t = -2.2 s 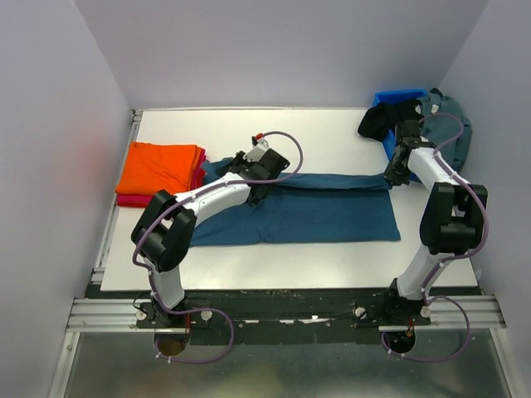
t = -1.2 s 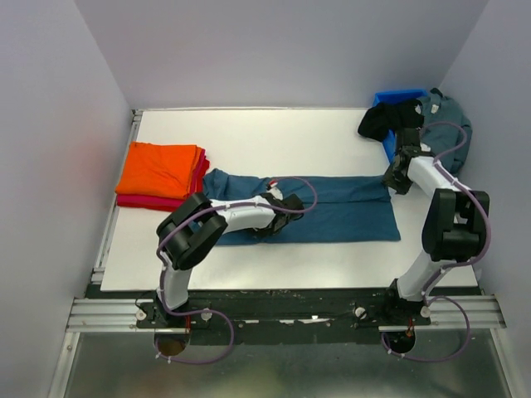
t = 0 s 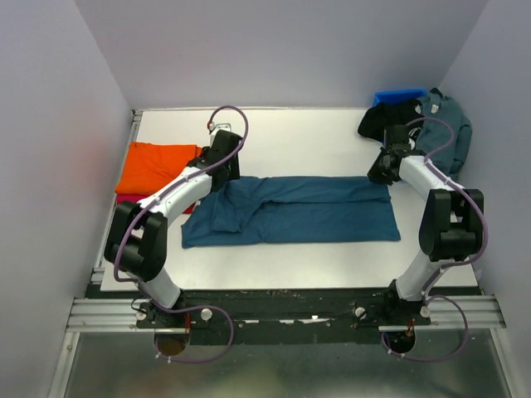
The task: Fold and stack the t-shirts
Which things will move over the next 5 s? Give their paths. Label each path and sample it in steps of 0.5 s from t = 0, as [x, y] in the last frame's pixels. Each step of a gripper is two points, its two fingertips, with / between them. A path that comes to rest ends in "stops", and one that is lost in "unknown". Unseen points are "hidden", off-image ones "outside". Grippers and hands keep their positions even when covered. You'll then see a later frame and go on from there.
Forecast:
robot's left gripper: [217, 173]/[232, 172] [211, 167]/[226, 165] [213, 170]/[227, 168] [216, 166]/[230, 164] [216, 172]/[229, 171] [216, 176]/[222, 175] [201, 171]/[203, 171] [189, 167]/[201, 165] [203, 170]/[206, 169] [218, 182]/[218, 182] [213, 184]/[213, 184]
robot's right gripper: [371, 180]/[371, 180] [378, 188]/[378, 188] [388, 191]/[388, 191] [323, 177]/[323, 177] [285, 177]/[285, 177] [282, 187]/[282, 187] [282, 186]/[282, 186] [282, 186]/[282, 186] [284, 182]/[284, 182] [250, 194]/[252, 193] [240, 203]/[243, 202]

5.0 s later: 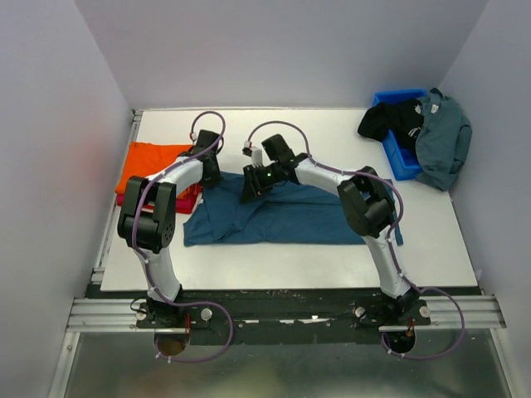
robot's left gripper: [213, 184]/[213, 184] [212, 182]/[212, 182] [211, 183]/[211, 183] [214, 179]/[214, 179] [218, 185]/[218, 185] [223, 186]/[223, 186] [243, 169]/[243, 169] [275, 153]/[275, 153] [265, 145]/[266, 145] [270, 143]/[271, 143] [275, 147]/[275, 147]
robot's right gripper: [240, 203]/[244, 202] [250, 218]/[252, 218] [264, 229]/[271, 226] [269, 215]/[271, 214] [310, 217]/[310, 217] [333, 231]/[333, 231] [315, 236]/[315, 236] [280, 232]/[280, 232] [316, 204]/[316, 204] [322, 224]/[322, 224] [324, 225]/[324, 225]

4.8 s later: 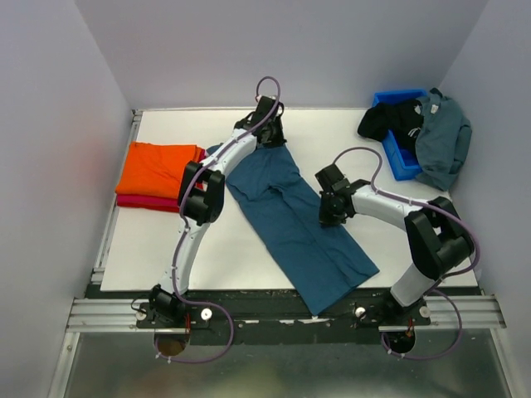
teal blue t-shirt: [293, 219] [293, 220] [291, 221] [290, 221] [290, 221] [290, 221] [290, 221] [290, 220] [285, 211] [289, 205] [292, 200]
robot's left gripper: [282, 143]/[282, 143] [274, 142]/[274, 142] [291, 141]/[291, 141] [285, 136]/[289, 134] [243, 160]/[258, 152] [230, 179]/[243, 170] [229, 175]/[238, 168] [238, 163]/[238, 163] [250, 146]/[250, 146] [259, 138]/[260, 137] [245, 155]/[262, 147]
robot's right gripper: [323, 225]/[323, 225] [324, 228]/[324, 228] [309, 245]/[309, 245] [321, 190]/[328, 192] [310, 142]/[320, 146] [301, 149]/[308, 152] [299, 155]/[304, 157] [300, 154]/[300, 154] [313, 151]/[313, 151] [321, 130]/[324, 133] [328, 156]/[334, 162]

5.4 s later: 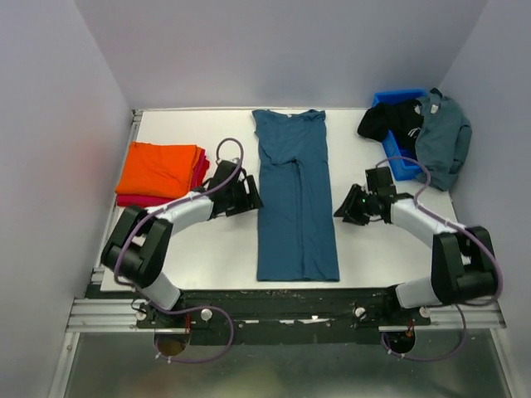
teal blue t-shirt: [295, 196] [295, 196] [295, 196] [295, 196] [295, 196] [295, 196] [295, 196] [294, 188] [292, 176] [291, 167] [293, 164]
robot's left gripper: [243, 210]/[262, 205] [243, 255]/[260, 250] [252, 267]/[266, 262] [257, 270]/[270, 266] [255, 272]/[266, 268] [253, 275]/[259, 273] [256, 277]/[261, 275] [259, 271]/[259, 271] [250, 218]/[250, 218] [253, 177]/[253, 177] [259, 162]/[259, 162]
robot's right gripper: [336, 214]/[343, 219] [335, 257]/[340, 259] [340, 270]/[345, 272] [337, 274]/[341, 276] [337, 279]/[337, 279] [337, 277]/[337, 277] [337, 275]/[337, 275] [337, 269]/[337, 269] [333, 213]/[333, 213] [330, 175]/[330, 175] [333, 165]/[333, 165]

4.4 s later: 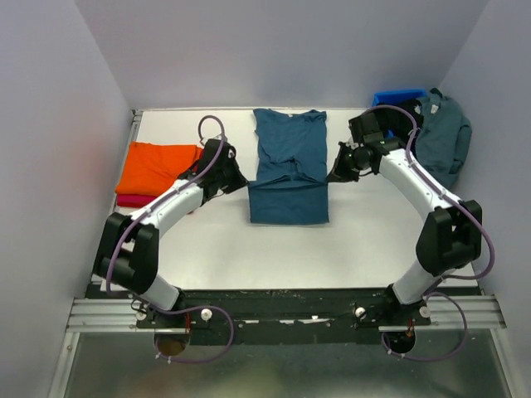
robot's left gripper: [248, 182]/[248, 182] [258, 166]/[258, 166] [257, 161]/[257, 161] [252, 159]/[266, 152] [244, 194]/[257, 188] [251, 205]/[262, 200] [253, 206]/[261, 203] [261, 206]/[261, 206] [259, 205]/[259, 205] [258, 222]/[258, 222] [257, 223]/[257, 223]
robot's right gripper: [328, 180]/[328, 180] [334, 170]/[334, 170] [332, 158]/[332, 158] [326, 156]/[338, 162] [332, 193]/[341, 198] [325, 203]/[332, 207] [327, 205]/[327, 205] [328, 206]/[328, 206] [334, 207]/[334, 207] [331, 218]/[340, 222] [326, 225]/[328, 226]

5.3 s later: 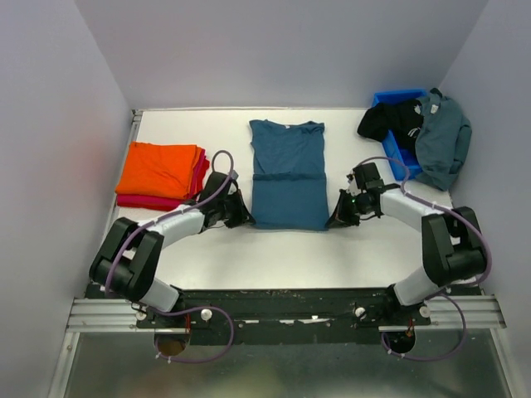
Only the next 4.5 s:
teal blue t-shirt: [289, 177] [291, 191] [290, 186] [289, 179] [291, 171] [293, 165] [293, 164] [293, 164] [292, 167] [290, 190]
robot's left gripper: [255, 221]/[255, 221] [251, 228]/[251, 228] [252, 207]/[252, 207] [251, 166]/[251, 166] [258, 146]/[258, 146] [251, 145]/[265, 137] [242, 154]/[260, 145] [248, 163]/[262, 155] [258, 158]/[258, 158] [254, 183]/[254, 183]
robot's right gripper: [327, 225]/[327, 225] [338, 231]/[338, 231] [339, 210]/[339, 210] [327, 166]/[327, 166] [331, 150]/[331, 150] [319, 130]/[335, 141] [323, 139]/[337, 147] [322, 155]/[335, 162] [315, 172]/[327, 178] [316, 204]/[330, 211]

